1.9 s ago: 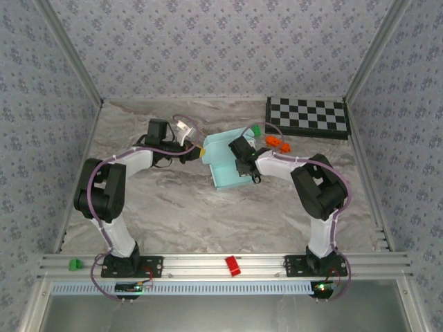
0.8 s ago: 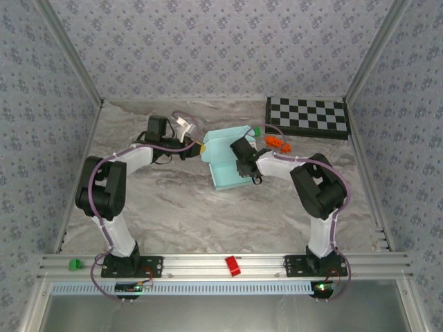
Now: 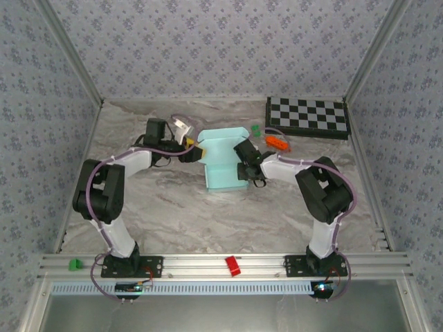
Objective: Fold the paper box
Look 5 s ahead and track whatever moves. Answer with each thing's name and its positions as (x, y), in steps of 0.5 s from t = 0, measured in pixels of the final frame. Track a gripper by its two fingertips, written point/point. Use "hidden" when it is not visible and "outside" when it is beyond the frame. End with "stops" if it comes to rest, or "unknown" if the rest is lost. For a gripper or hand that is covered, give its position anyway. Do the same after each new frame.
robot's left gripper: (199, 146)/(205, 151) (189, 138)/(198, 145) (173, 130)/(187, 135) (143, 128)/(159, 127) (146, 137)/(156, 135) (150, 135)/(158, 133) (157, 130)/(165, 129) (156, 134)/(164, 134) (156, 134)/(161, 134) (157, 136)/(160, 136) (157, 140)/(159, 140)
robot's right gripper: (243, 173)/(254, 173) (241, 174)/(256, 174) (242, 172)/(257, 171) (248, 169)/(263, 168) (261, 165)/(276, 166) (264, 169)/(279, 170) (263, 169)/(278, 170) (262, 170)/(277, 171) (261, 172)/(276, 173) stops

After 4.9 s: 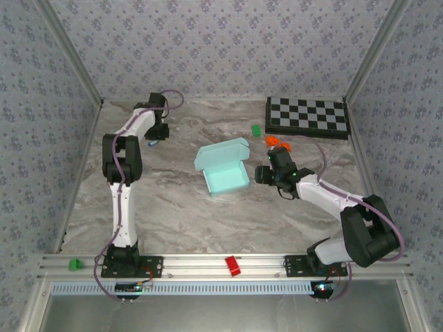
small blue piece: (154, 142) (154, 146) (157, 153) (163, 155) (184, 161) (200, 168) (216, 174) (225, 179) (223, 182) (220, 184) (219, 185)
robot's left gripper: (156, 139)/(159, 139) (158, 144)/(158, 144) (155, 145)/(155, 145) (162, 145)/(162, 145) (182, 152)/(182, 152) (209, 161)/(209, 162) (223, 168)/(223, 168) (225, 170)/(226, 170) (218, 171)/(219, 171) (213, 169)/(219, 170) (197, 152)/(209, 156)
robot's right gripper: (260, 174)/(275, 175) (259, 175)/(274, 176) (259, 175)/(273, 176) (255, 180)/(265, 181) (245, 182)/(255, 181) (245, 179)/(255, 179) (250, 177)/(260, 177) (252, 177)/(261, 178) (252, 177)/(261, 178) (252, 178)/(262, 178) (251, 169)/(263, 167)

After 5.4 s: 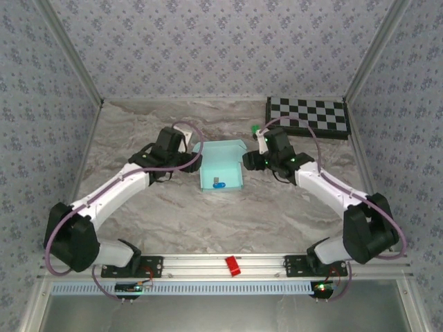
mint paper box: (221, 165) (221, 165) (221, 165) (221, 165) (221, 165) (221, 165) (221, 162) (220, 158) (218, 155) (217, 153) (216, 152)
small blue piece: (219, 185) (219, 185) (219, 185) (219, 185) (219, 185) (219, 185) (220, 184) (218, 180) (217, 175) (216, 170) (215, 166)
robot's left gripper: (180, 154)/(197, 158) (184, 159)/(198, 162) (187, 154)/(200, 156) (192, 154)/(200, 155) (193, 153)/(201, 155) (194, 153)/(200, 154) (197, 153)/(200, 154) (197, 148)/(199, 148) (197, 145)/(199, 145) stops
robot's right gripper: (247, 158)/(260, 155) (243, 156)/(255, 153) (240, 154)/(251, 152) (238, 151)/(246, 149) (239, 151)/(248, 149) (241, 153)/(246, 152) (243, 153)/(245, 152) (239, 148)/(241, 148) (237, 144)/(239, 144) (234, 140)/(236, 140) (233, 141)/(235, 141)

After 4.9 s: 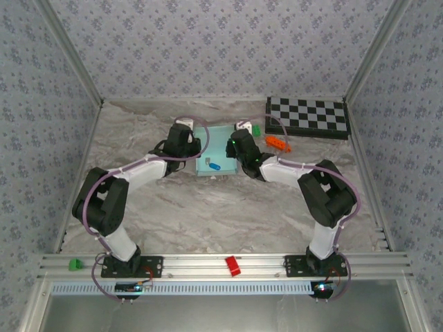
mint paper box: (216, 151) (216, 154) (216, 158) (216, 161) (215, 162) (214, 164) stops
robot's left gripper: (195, 143)/(197, 143) (195, 146)/(199, 146) (196, 152)/(199, 152) (195, 160)/(199, 160) (196, 163)/(199, 163) (194, 165)/(198, 165) (190, 169)/(196, 169) (185, 171)/(194, 171) (177, 173)/(188, 173) (153, 173)/(167, 172) (168, 149)/(182, 146)
robot's right gripper: (233, 141)/(235, 141) (233, 142)/(235, 142) (233, 148)/(235, 148) (233, 153)/(235, 153) (231, 156)/(234, 156) (230, 160)/(233, 159) (231, 163)/(233, 163) (230, 165)/(235, 165) (231, 169)/(240, 168) (251, 171)/(261, 171) (245, 145)/(256, 145)

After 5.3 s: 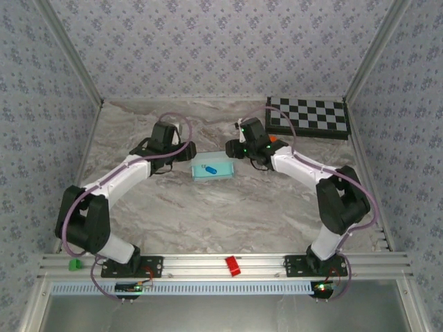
mint paper box: (213, 166) (213, 166) (214, 167) (213, 167) (212, 168) (207, 171) (206, 172) (209, 174) (215, 176) stops
robot's left gripper: (178, 151)/(192, 149) (184, 158)/(195, 156) (187, 165)/(196, 163) (190, 167)/(196, 166) (189, 174)/(194, 172) (184, 181)/(194, 178) (173, 165)/(189, 164) (186, 164)/(200, 165) (195, 176)/(205, 175) (196, 177)/(207, 175) (197, 171)/(205, 170)
robot's right gripper: (230, 147)/(240, 146) (228, 153)/(237, 152) (229, 160)/(238, 160) (228, 163)/(234, 163) (221, 157)/(227, 157) (215, 157)/(223, 156) (225, 153)/(235, 152) (239, 171)/(251, 171) (239, 172)/(249, 172) (236, 173)/(248, 175) (230, 173)/(240, 176)

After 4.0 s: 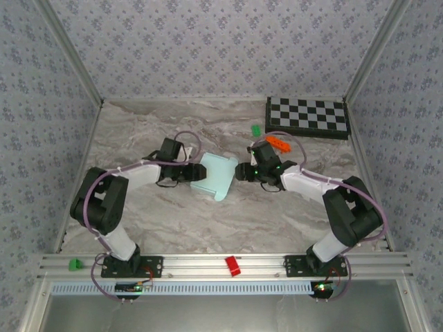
mint paper box: (215, 176) (216, 176) (218, 176) (220, 175) (220, 170) stops
robot's left gripper: (195, 176)/(205, 175) (196, 177)/(207, 175) (197, 171)/(205, 170) (201, 173)/(206, 172) (203, 170)/(210, 168) (205, 171)/(212, 168) (199, 172)/(207, 169) (199, 165)/(208, 162) (202, 166)/(210, 163) stops
robot's right gripper: (239, 172)/(250, 172) (236, 173)/(248, 175) (230, 173)/(240, 176) (225, 171)/(233, 175) (224, 168)/(232, 170) (216, 158)/(224, 159) (210, 154)/(219, 154) (226, 152)/(235, 154) (221, 158)/(230, 161) stops

